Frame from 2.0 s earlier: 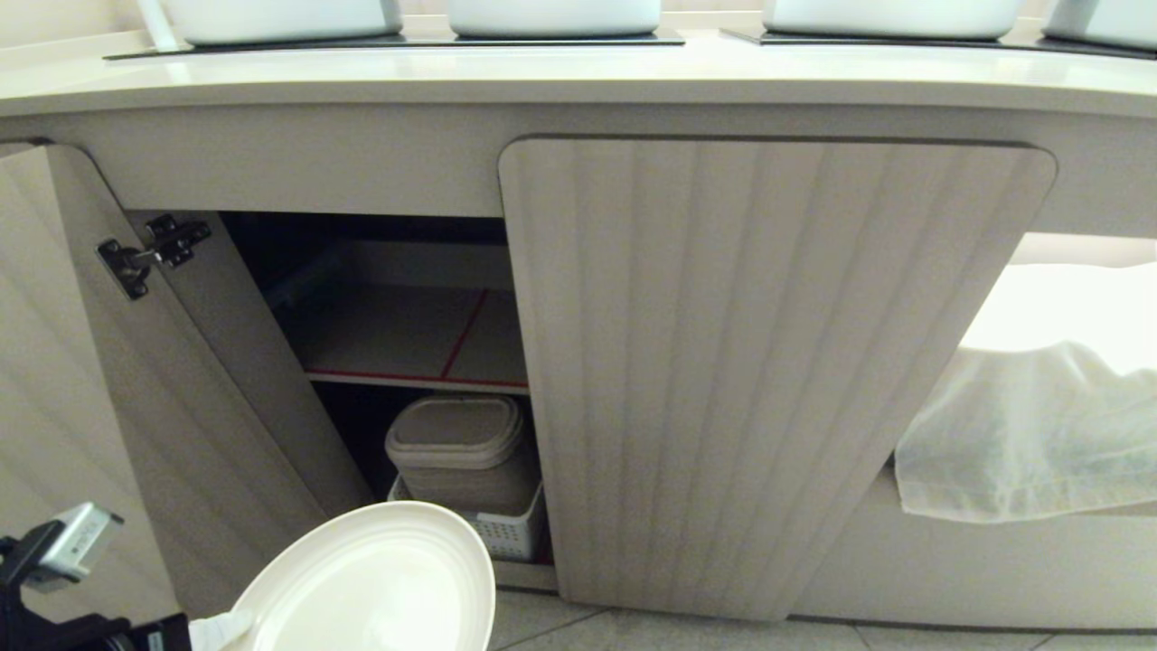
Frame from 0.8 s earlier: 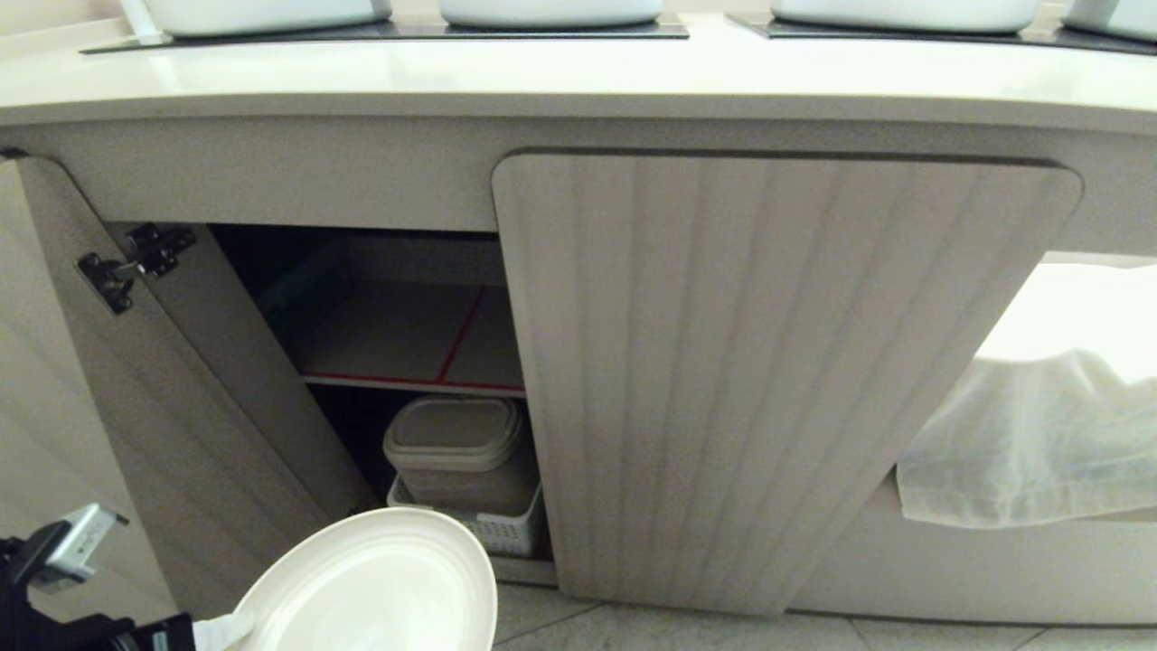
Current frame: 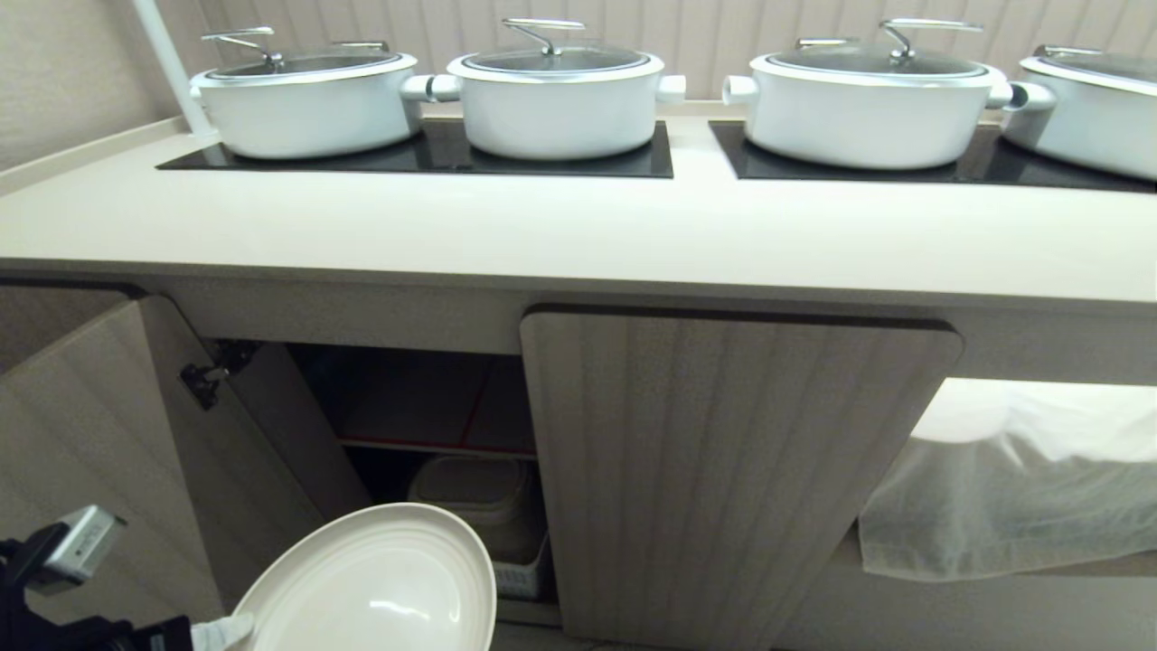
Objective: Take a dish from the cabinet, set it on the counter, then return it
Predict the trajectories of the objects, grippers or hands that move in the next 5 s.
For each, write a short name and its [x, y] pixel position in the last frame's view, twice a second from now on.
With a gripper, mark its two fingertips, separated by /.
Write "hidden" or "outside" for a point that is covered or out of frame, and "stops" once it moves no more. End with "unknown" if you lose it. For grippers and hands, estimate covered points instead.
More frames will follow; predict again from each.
cream round plate: [358, 624] [358, 627] [358, 629] [358, 629] [358, 628] [358, 627] [358, 627] [358, 627] [358, 626] [355, 617] [351, 593]
robot's left gripper: [229, 634]/[234, 633] [228, 640]/[233, 638] [228, 642]/[234, 641] [229, 642]/[234, 640] [229, 642]/[234, 640] [228, 641]/[233, 640] [228, 640]/[233, 639] [227, 641]/[233, 639] [226, 641]/[232, 640] [225, 629]/[231, 627] [227, 597]/[232, 595]

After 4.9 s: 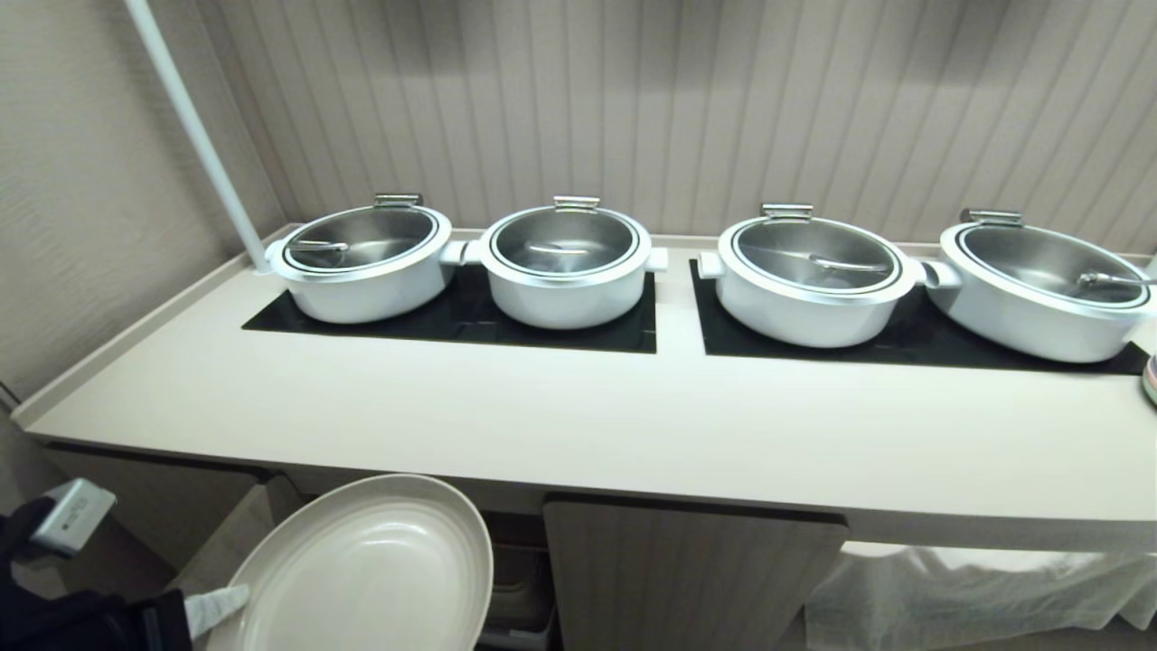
cream round plate: [351, 597] [351, 582] [377, 547] [406, 511] [434, 476] [518, 399] [591, 371] [635, 381] [664, 400] [672, 422] [672, 422]
robot's left gripper: [226, 604]/[231, 602] [229, 587]/[234, 585] [251, 555]/[256, 554] [291, 516]/[296, 514] [342, 455]/[347, 454] [437, 379]/[441, 378] [525, 344]/[528, 344] [573, 357]/[577, 356] [602, 386]/[605, 385] [603, 400]/[606, 400] [606, 400]/[609, 400]

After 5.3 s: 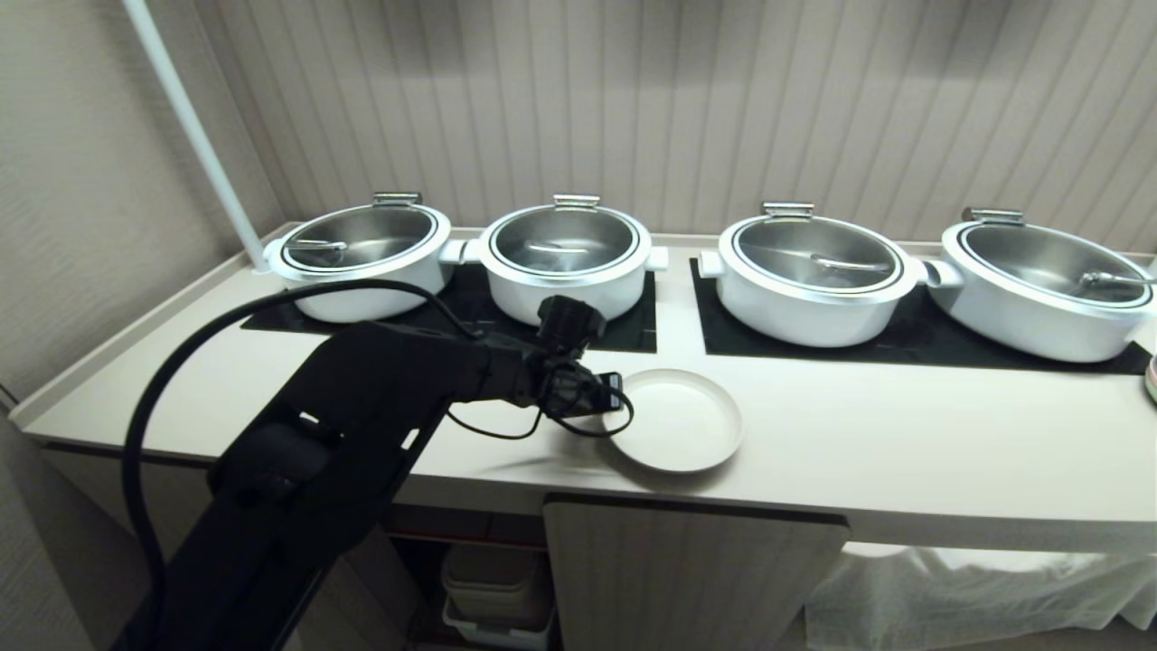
robot's left gripper: [607, 403]/[610, 403] [606, 405]/[609, 404] [592, 406]/[621, 402] [579, 391]/[628, 384] [549, 370]/[609, 369] [524, 382]/[560, 383] [447, 405]/[449, 405] [319, 479]/[322, 479] [152, 593]/[156, 593] [68, 649]/[72, 649] outside

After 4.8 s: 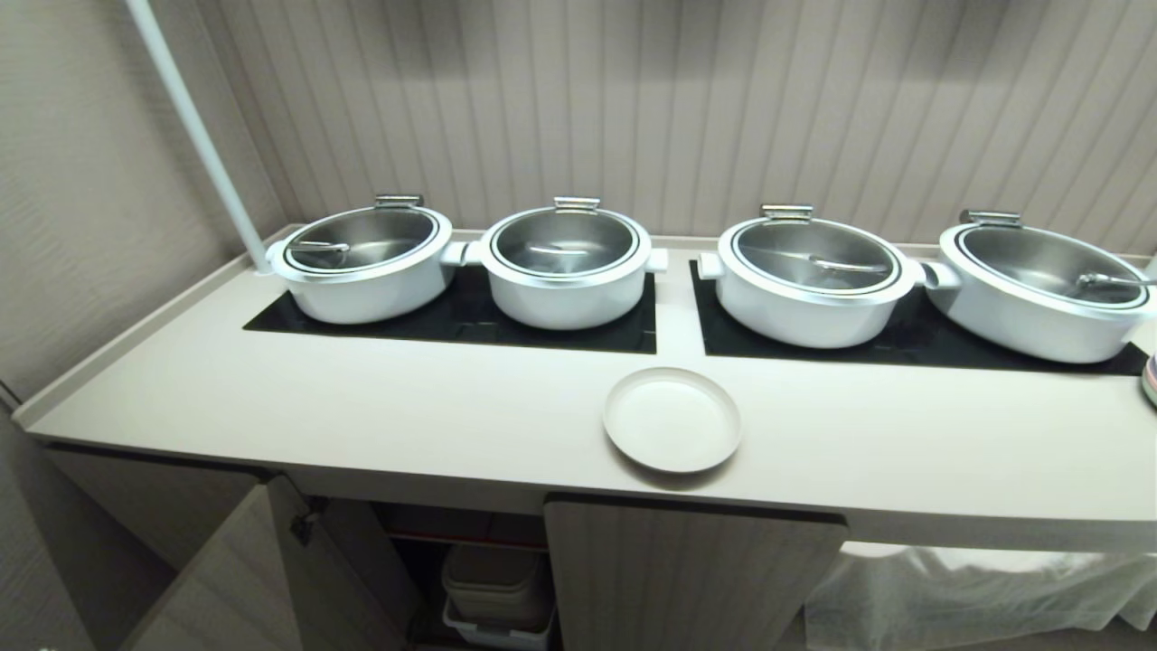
cream round plate: [673, 420] [673, 420] [673, 420] [673, 420] [673, 420] [673, 420] [673, 420] [673, 420] [667, 422] [614, 423] [552, 423]

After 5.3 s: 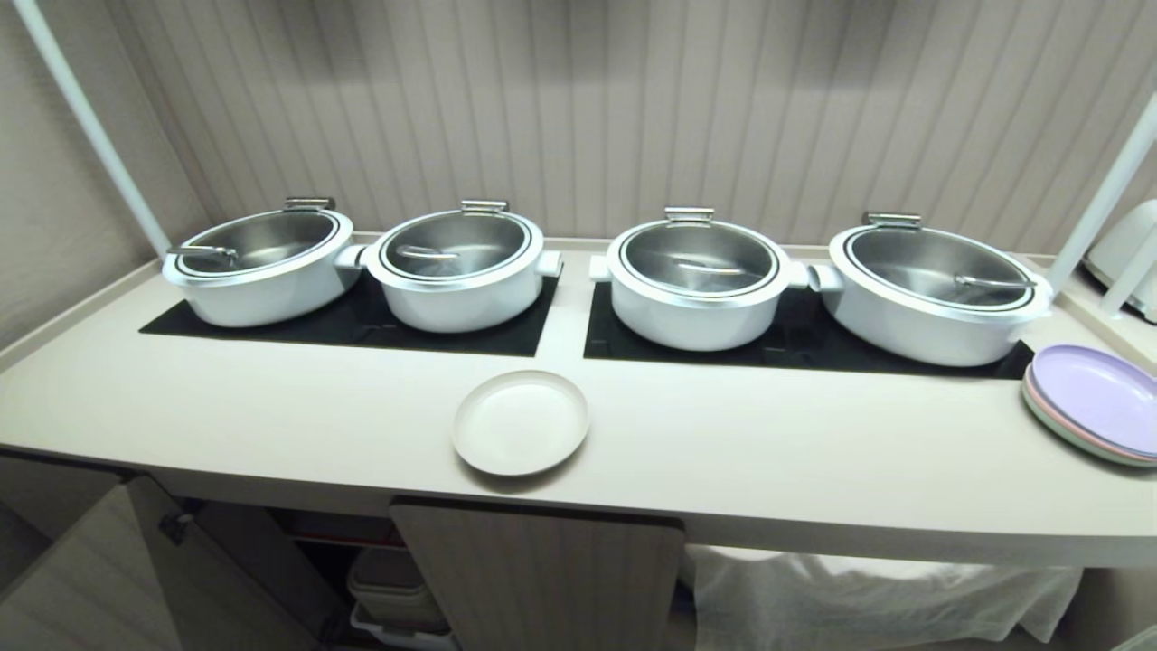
robot's left gripper: outside outside outside outside outside outside [54, 507]/[58, 507] [168, 442]/[172, 442] [262, 401]/[265, 400] [353, 387]/[356, 386] [401, 384]/[403, 384]

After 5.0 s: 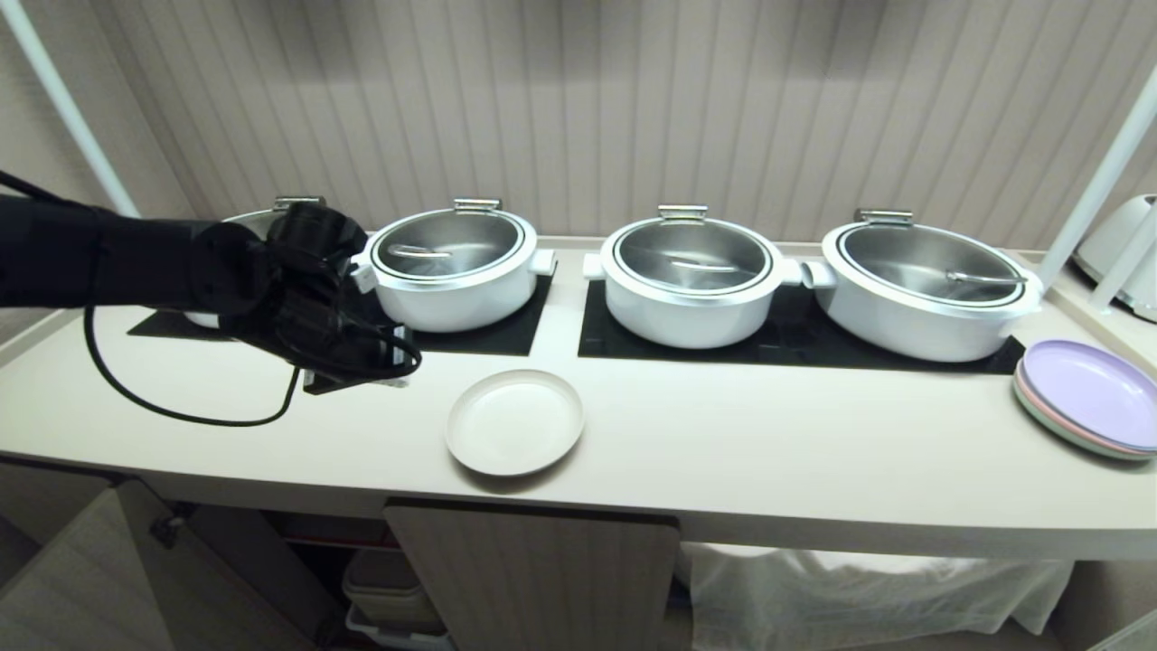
robot's left gripper: [401, 384]/[403, 384] [422, 396]/[424, 395] [423, 413]/[447, 408] [409, 425]/[465, 414] [405, 431]/[472, 421] [414, 433]/[481, 425] [424, 428]/[490, 423] [427, 427]/[493, 423] [451, 428]/[464, 427] [454, 427]/[459, 426] [461, 423]/[465, 422]

